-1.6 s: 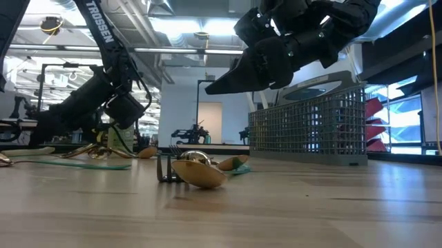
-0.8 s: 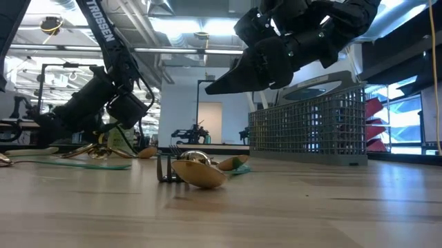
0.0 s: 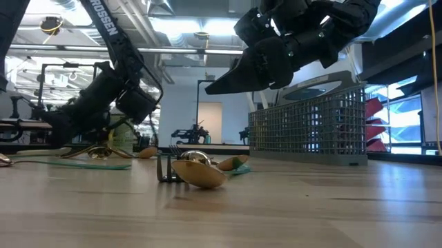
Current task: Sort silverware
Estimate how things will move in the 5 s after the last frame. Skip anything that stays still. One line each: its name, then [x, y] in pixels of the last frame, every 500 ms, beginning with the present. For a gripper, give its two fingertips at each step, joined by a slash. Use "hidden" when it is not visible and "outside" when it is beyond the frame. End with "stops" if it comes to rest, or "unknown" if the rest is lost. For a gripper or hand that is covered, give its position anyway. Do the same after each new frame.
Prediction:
cream-handled knife: [39, 152] [43, 153] stops
robot's left gripper: [58, 149]/[54, 150] [74, 149]/[70, 150] [82, 149]/[78, 151] [117, 138]/[114, 140] [144, 109]/[145, 109] [105, 127]/[109, 129] [115, 94]/[119, 92] [71, 71]/[66, 69] [63, 108]/[57, 108] [90, 112]/[93, 113] [93, 126]/[97, 128]
robot's right gripper: [207, 91]/[206, 91] [207, 91]/[206, 91] [207, 91]/[206, 91] [209, 96]/[208, 96] [207, 93]/[208, 90] [187, 58]/[188, 57] [140, 82]/[141, 81] [118, 109]/[121, 108] [116, 112]/[119, 111] [135, 118]/[136, 118] [159, 134]/[159, 134]

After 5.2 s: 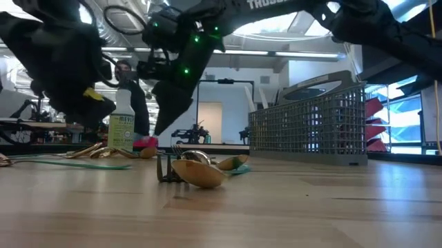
cream-handled knife: [46, 154] [46, 154] [46, 154] [46, 154] [46, 154] [50, 147] [53, 152] [53, 154] [53, 154] [54, 154] [78, 136]
gold spoon: [133, 153] [133, 153] [135, 153] [135, 153] [136, 153] [144, 153] stops
robot's left gripper: [95, 126]/[99, 128] [104, 133]/[108, 136] [106, 144]/[110, 146] [108, 140]/[111, 142] [106, 149]/[110, 150] [112, 151]/[116, 152] [120, 151]/[127, 152] [113, 153]/[120, 156] [112, 160]/[116, 162] [113, 161]/[114, 162] [132, 131]/[134, 130]
robot's right gripper: [155, 132]/[155, 132] [164, 127]/[164, 127] [148, 123]/[148, 123] [154, 105]/[154, 105] [156, 107]/[156, 107] [155, 109]/[158, 110] [157, 112]/[159, 113] [158, 114]/[160, 114] [156, 114]/[158, 115] [155, 110]/[157, 111] [177, 77]/[178, 78]

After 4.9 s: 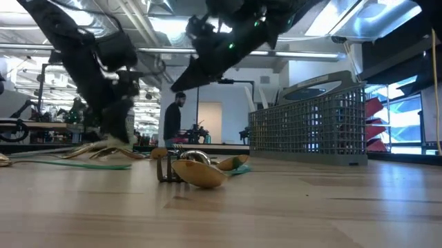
cream-handled knife: [68, 149] [105, 100] [140, 60] [164, 42] [170, 25] [169, 4] [166, 3] stops
robot's left gripper: [125, 143]/[127, 144] [149, 80]/[150, 77] [167, 36]/[168, 32] [178, 17]/[179, 12] [182, 10]/[183, 4] outside outside outside outside outside outside
robot's right gripper: [172, 88]/[173, 88] [200, 63]/[200, 63] [207, 2]/[207, 3] outside [209, 20]/[208, 0] outside outside [167, 2]/outside outside [160, 1]/outside outside

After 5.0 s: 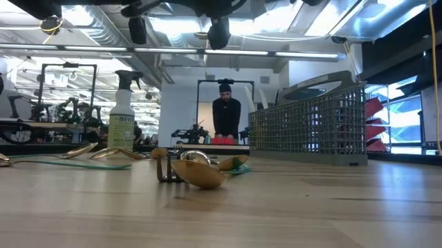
cream-handled knife: [166, 1] [169, 1] [180, 16] [227, 30] [247, 38] [256, 56] [264, 75] [268, 92] [267, 103] [269, 108] [269, 110]
robot's left gripper: outside outside outside [168, 18]/outside [183, 26]/[181, 2] [180, 26]/[168, 7] [175, 19]/outside [176, 20]/outside [177, 22]/[162, 2] [178, 24]/[165, 5] [179, 29]/[167, 9]
robot's right gripper: outside outside [182, 11]/[181, 8] [221, 27]/[221, 24] [240, 44]/[242, 44] [254, 71]/[255, 71] [257, 75]/[261, 75] [256, 72]/[260, 73] [250, 43]/[252, 42] [261, 80]/[261, 80] [263, 66]/[263, 66]

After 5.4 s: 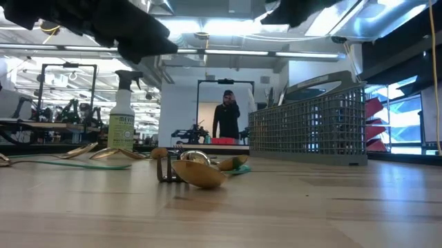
dark metal fork: [196, 156] [196, 156] [196, 156] [196, 156] [196, 156] [196, 156] [198, 156] [200, 157] [209, 158] [217, 141] [243, 99]
robot's left gripper: [177, 50]/[170, 37] [183, 92]/[181, 88] [176, 113]/[178, 119] [195, 112]/[192, 118] [201, 141]/[190, 151] [206, 141]/[196, 150] [208, 160]/[198, 170] [204, 166]/[198, 170] [196, 172]/[196, 173] [205, 139]/[205, 139] [224, 100]/[224, 100]
robot's right gripper: [260, 23]/[260, 23] [268, 33]/[268, 33] [270, 39]/[270, 39] [273, 44]/[273, 44] [284, 58]/[284, 58] [283, 58]/[283, 58] [284, 59]/[284, 59] [284, 59]/[284, 59] [284, 59]/[284, 59] [287, 63]/[287, 63] [322, 67]/[322, 67]

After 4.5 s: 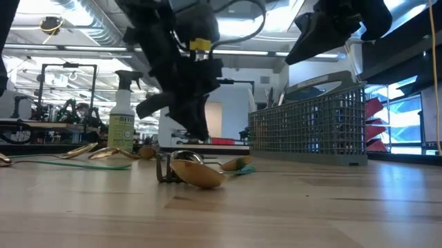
dark metal fork: [217, 141] [243, 99] [261, 62] [269, 65] [271, 86] [277, 99] [280, 102] [283, 106] [283, 111] [281, 115] [281, 117]
robot's left gripper: [205, 139]/[205, 139] [224, 100]/[224, 100] [257, 51]/[257, 51] [265, 60]/[265, 60] [268, 76]/[268, 76] [273, 84]/[273, 84] [278, 88]/[278, 88] [283, 86]/[278, 91] [286, 27]/[284, 38] [228, 24]/[229, 24] [195, 105]/[196, 107]
robot's right gripper: [287, 63]/[287, 63] [322, 67]/[322, 67] [356, 58]/[356, 58] [365, 66]/[365, 66] [368, 74]/[368, 74] [368, 78]/[368, 78] [366, 74]/[366, 74] [367, 75]/[367, 75] [363, 72]/[363, 72] [362, 70]/[362, 70] [351, 56]/[351, 56]

